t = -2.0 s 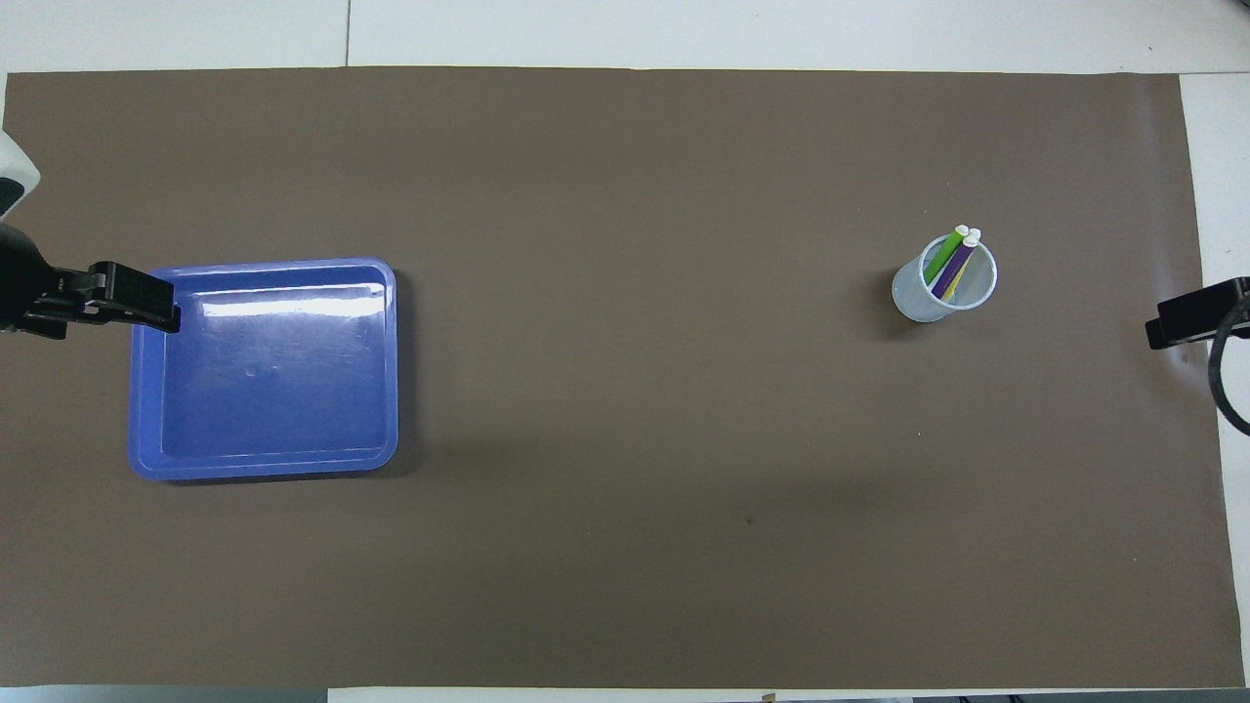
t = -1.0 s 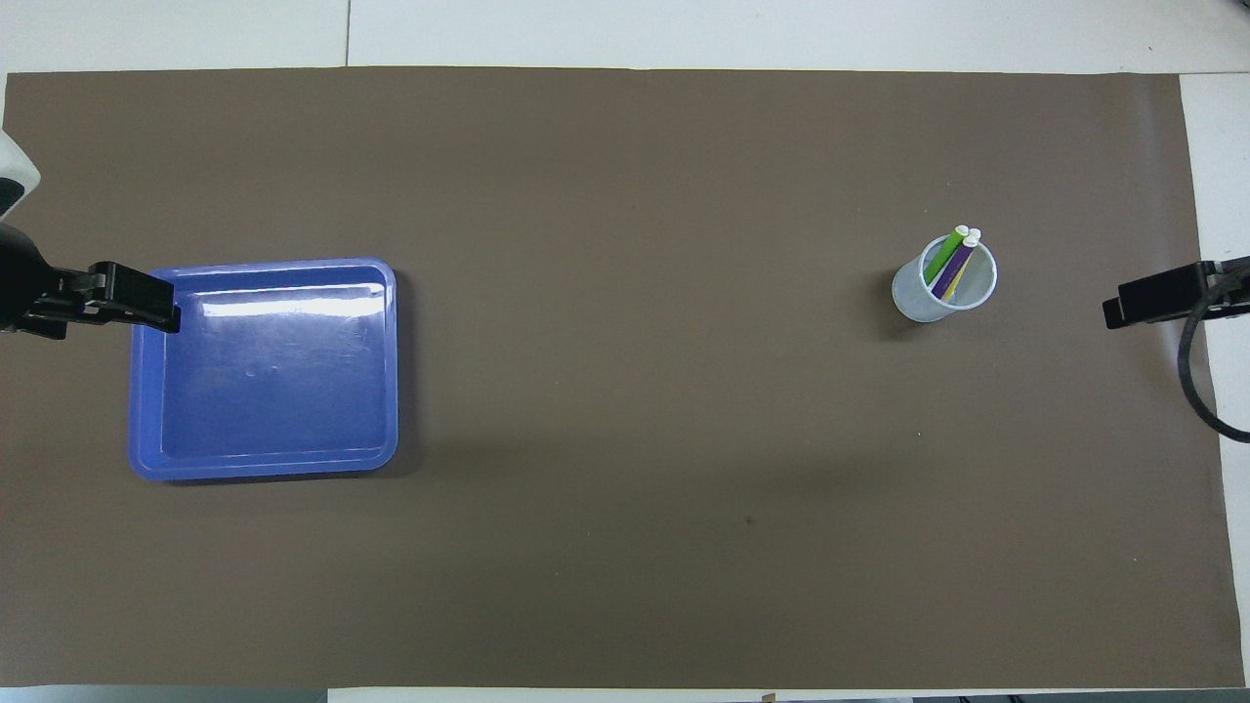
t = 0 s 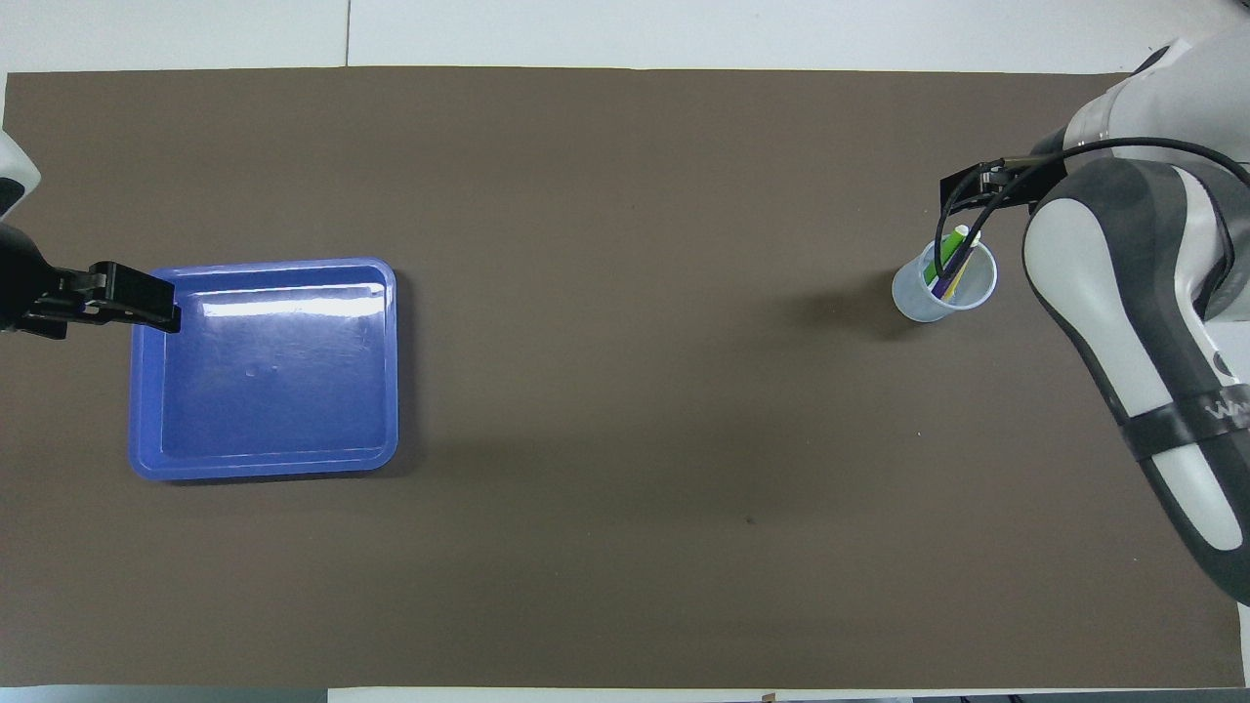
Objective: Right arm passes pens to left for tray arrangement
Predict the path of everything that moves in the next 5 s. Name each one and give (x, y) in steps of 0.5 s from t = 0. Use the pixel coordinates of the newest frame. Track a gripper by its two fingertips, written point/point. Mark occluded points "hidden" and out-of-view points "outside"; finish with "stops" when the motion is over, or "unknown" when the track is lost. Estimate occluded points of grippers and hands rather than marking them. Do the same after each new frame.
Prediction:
purple pen: (953, 269) (953, 269) (953, 269) (953, 270) (949, 273) (950, 273) (951, 273) (954, 272) (986, 263) (953, 256) (796, 234)
robot's left gripper: (167, 318)/(60, 325) (176, 319)/(69, 325) (177, 321)/(70, 326) (176, 324)/(69, 329) (176, 327)/(69, 333) (176, 327)/(68, 333) (175, 327)/(68, 333) (175, 327)/(68, 333) (175, 327)/(68, 333) (190, 321)/(86, 339) (239, 276)/(165, 350)
robot's right gripper: (1029, 203)/(946, 204) (1008, 225)/(936, 226) (998, 246)/(935, 247) (991, 253)/(936, 254) (980, 254)/(947, 255) (984, 249)/(951, 250) (988, 247)/(956, 248) (977, 248)/(963, 249) (997, 240)/(982, 241) (1027, 209)/(1010, 210) (848, 187)/(833, 177)

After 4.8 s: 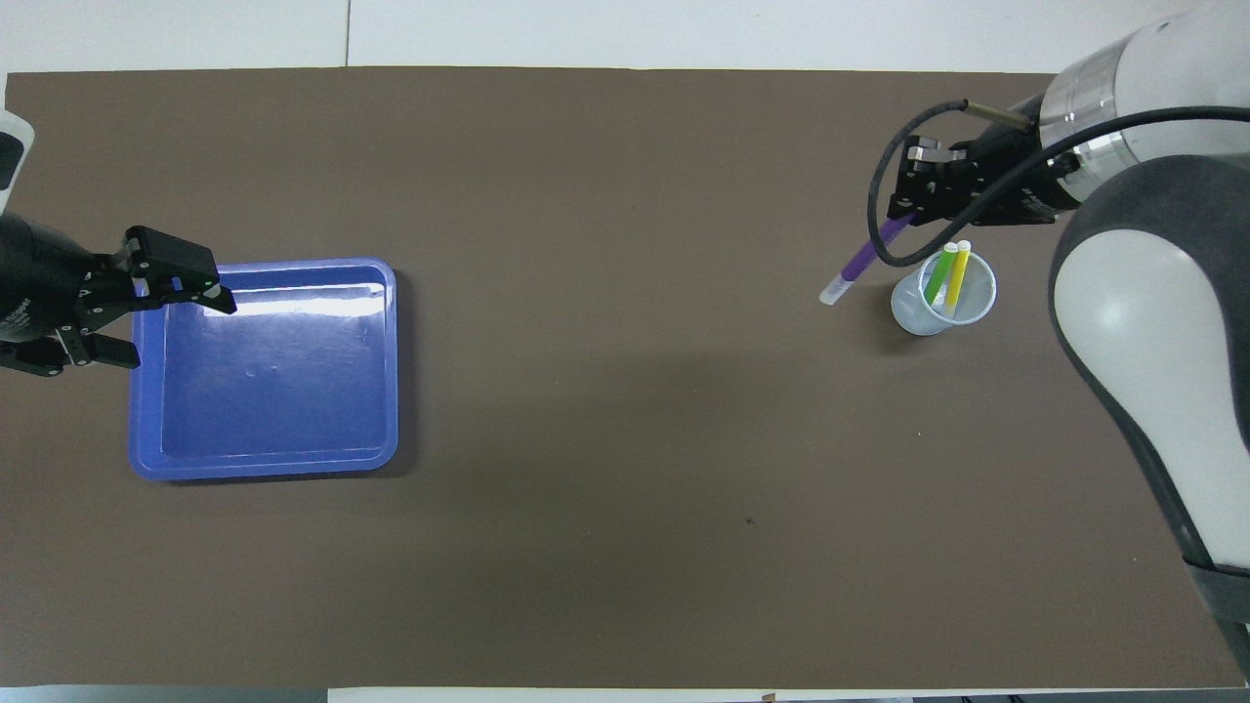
purple pen: (867, 256) (679, 200) (620, 207) (561, 214) (506, 221) stops
robot's left gripper: (222, 302)/(133, 352) (278, 243)/(237, 345) (343, 218)/(351, 330) (384, 182)/(414, 290) (428, 178)/(455, 287) (487, 193)/(508, 299) (492, 191)/(511, 282) (497, 181)/(514, 268) (503, 189)/(517, 261) (504, 200)/(511, 242) (499, 204)/(503, 224)
robot's right gripper: (911, 211)/(894, 206) (725, 174)/(713, 158) (562, 195)/(553, 175) (564, 222)/(556, 203) stops

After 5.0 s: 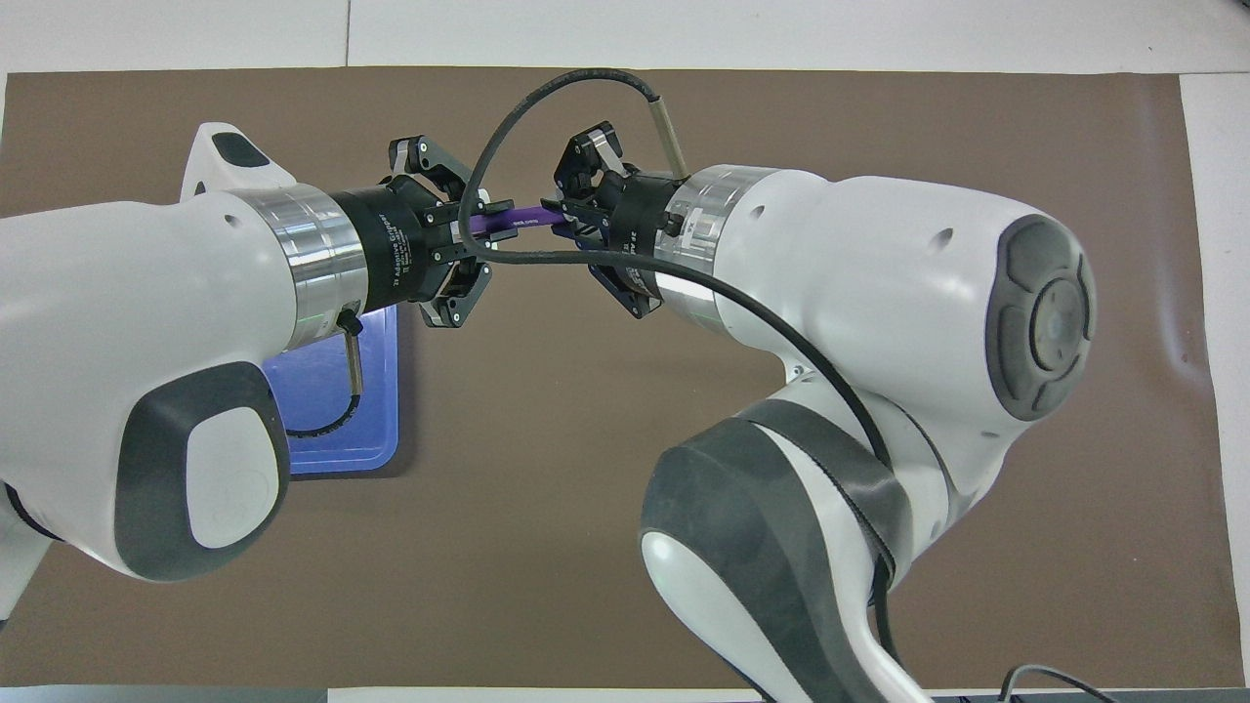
purple pen: (512, 221) (510, 221) (431, 270) (340, 356) (320, 386) stops
robot's left gripper: (499, 204)/(503, 224) (495, 203)/(499, 223) (420, 246)/(416, 263) (344, 332)/(332, 340) (328, 377)/(315, 378) (335, 377)/(323, 378) (337, 379)/(325, 380) (354, 373)/(299, 380) (356, 371)/(292, 379) (335, 352)/(266, 362) (313, 332)/(233, 353)
robot's right gripper: (561, 219)/(553, 199) (585, 240)/(559, 173) (768, 243)/(697, 177) (910, 194)/(830, 200) (954, 171)/(889, 223) (980, 179)/(929, 234) (956, 213)/(920, 249) (958, 226)/(926, 261) stops

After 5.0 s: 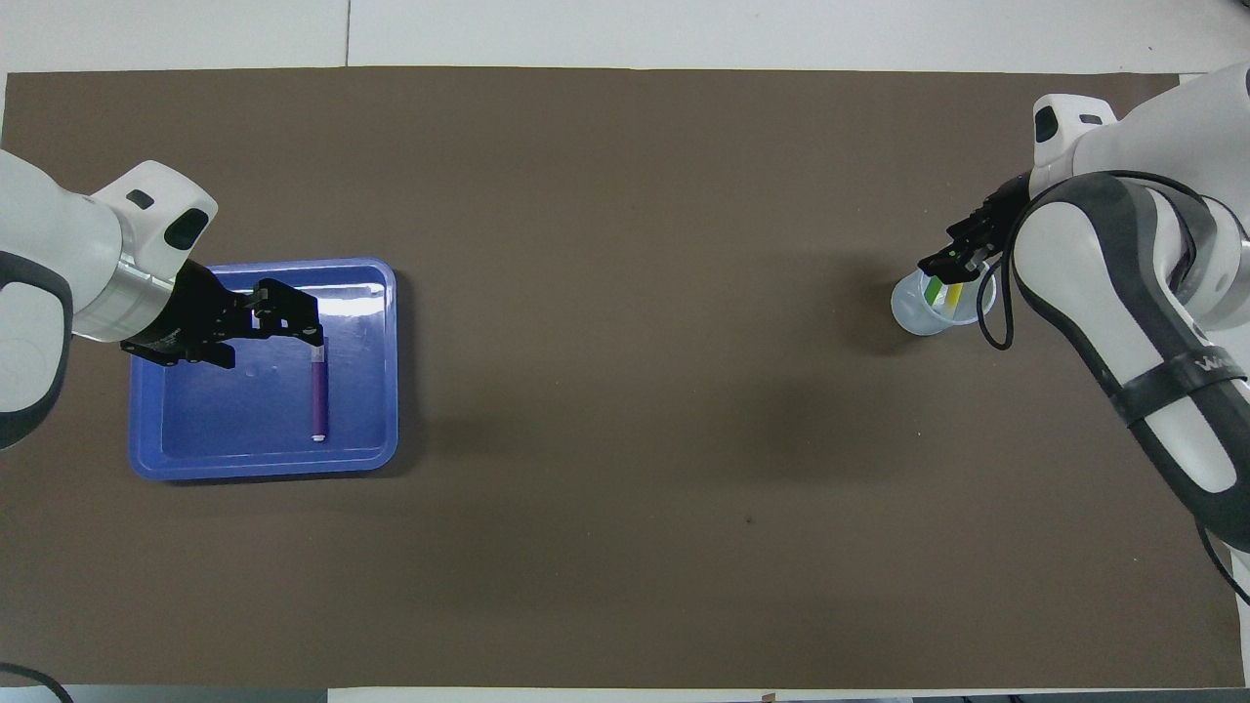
green pen: (937, 279) (937, 279) (937, 279) (937, 279) (937, 279) (937, 279) (948, 283) (966, 279) (849, 265) (725, 250) (574, 244)
robot's left gripper: (313, 333)/(232, 355) (358, 340)/(279, 390) (385, 305)/(330, 393) (383, 261)/(355, 366) (381, 256)/(356, 362) (379, 251)/(357, 357) (379, 250)/(357, 356) (378, 249)/(358, 356) (377, 246)/(357, 353) (375, 245)/(357, 352) (368, 234)/(368, 346)
robot's right gripper: (952, 234)/(925, 266) (947, 241)/(924, 268) (952, 240)/(929, 269) (950, 243)/(931, 268) (949, 247)/(936, 264) (948, 250)/(937, 265) (951, 253)/(943, 263) (976, 243)/(965, 251) (1009, 208)/(993, 213) (818, 207)/(802, 199) (635, 221)/(622, 204)

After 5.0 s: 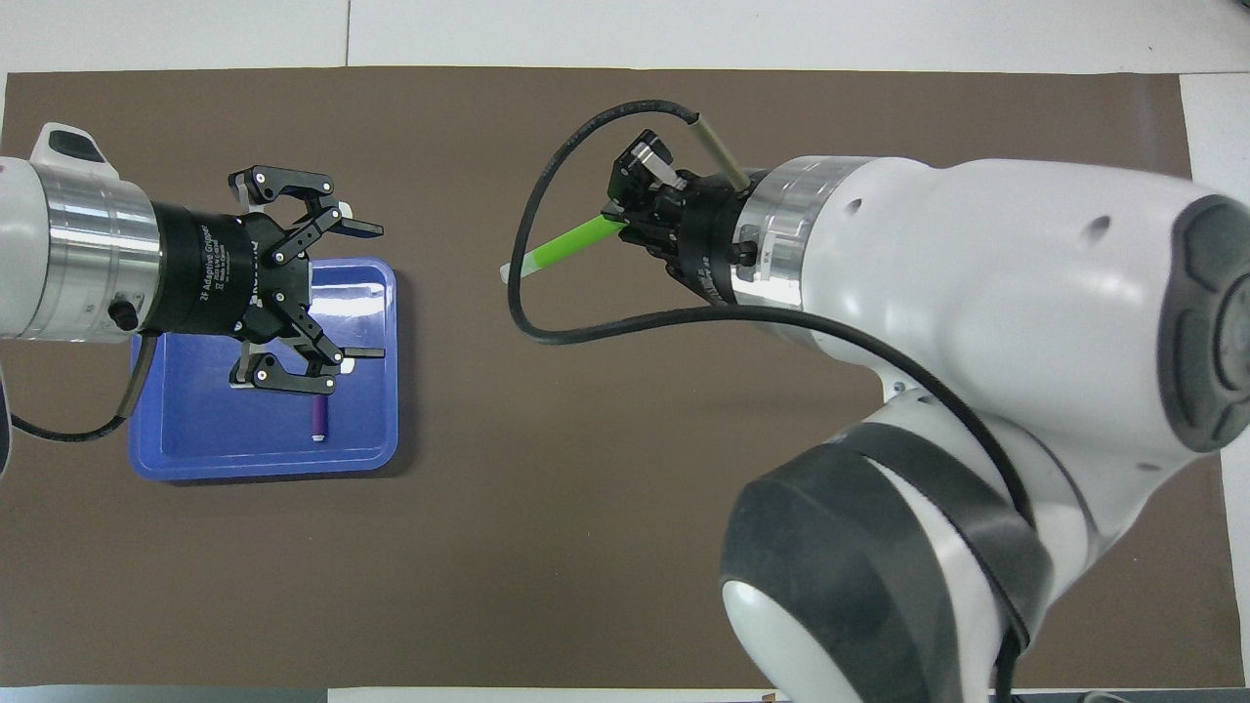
green pen: (566, 244) (491, 267) (488, 268) (499, 276) (508, 283) (508, 283) (508, 283) (512, 274) (512, 273) (496, 256) (409, 271)
robot's left gripper: (369, 234)/(371, 345) (427, 246)/(451, 363) (464, 245)/(502, 358) (471, 223)/(512, 328) (476, 225)/(512, 328) (480, 228)/(513, 323) (490, 240)/(512, 305) (503, 265)/(509, 285) (501, 263)/(508, 283) (484, 251)/(491, 271) (389, 245)/(391, 264)
robot's right gripper: (629, 223)/(615, 206) (558, 251)/(546, 233) (555, 254)/(544, 236) (564, 269)/(554, 251) (568, 272)/(557, 254) (568, 272)/(558, 254) (569, 272)/(558, 254) (572, 263)/(562, 245) (572, 262)/(561, 244) (625, 294)/(568, 218) (842, 254)/(755, 229)

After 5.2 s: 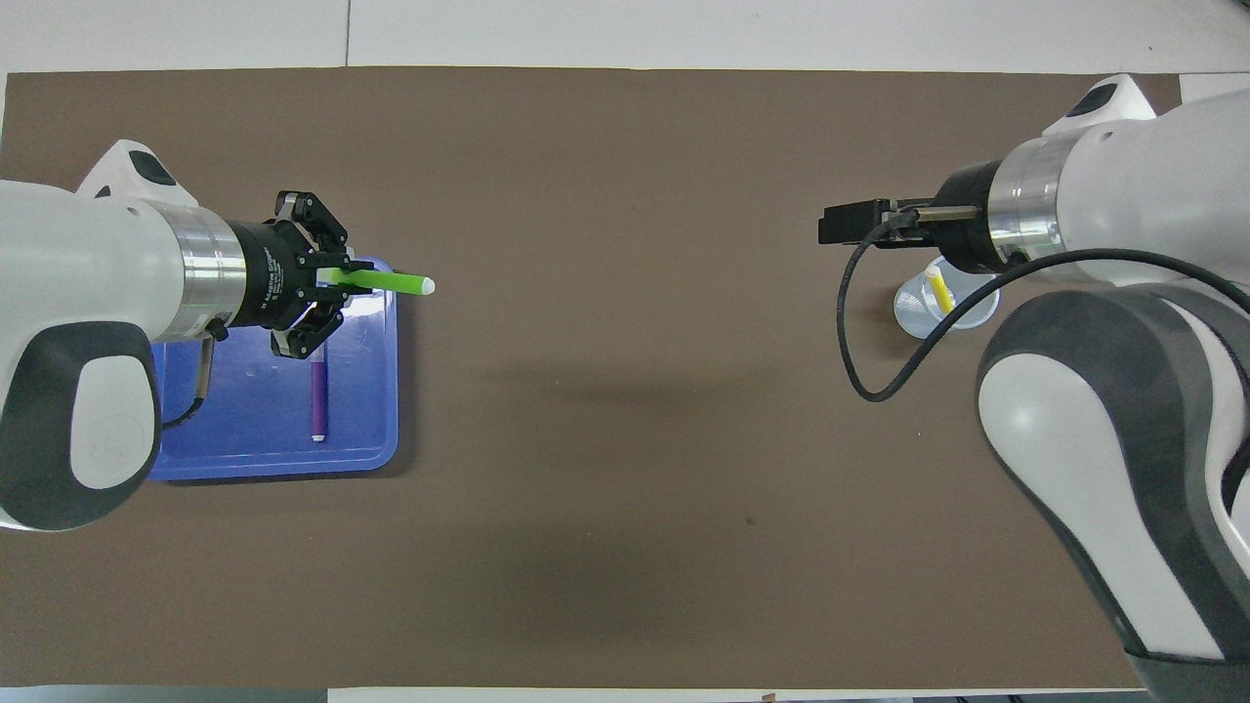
green pen: (375, 279) (271, 350) (256, 367) (242, 383) (245, 377) (254, 376) stops
robot's left gripper: (363, 263)/(362, 281) (268, 325)/(258, 337) (245, 366)/(232, 370) (258, 366)/(245, 368) (262, 357)/(249, 359) (266, 361)/(243, 364) (280, 356)/(217, 366) (259, 346)/(192, 357) (223, 333)/(144, 346) (251, 304)/(178, 358) (274, 257)/(241, 359)
robot's right gripper: (908, 233)/(821, 230) (944, 195)/(877, 245) (944, 207)/(898, 245) (943, 234)/(905, 265) (945, 244)/(913, 271) (944, 251)/(914, 275) (945, 258)/(920, 278) (938, 264)/(927, 273) (956, 248)/(944, 257) (967, 218)/(951, 223) (799, 246)/(782, 242)

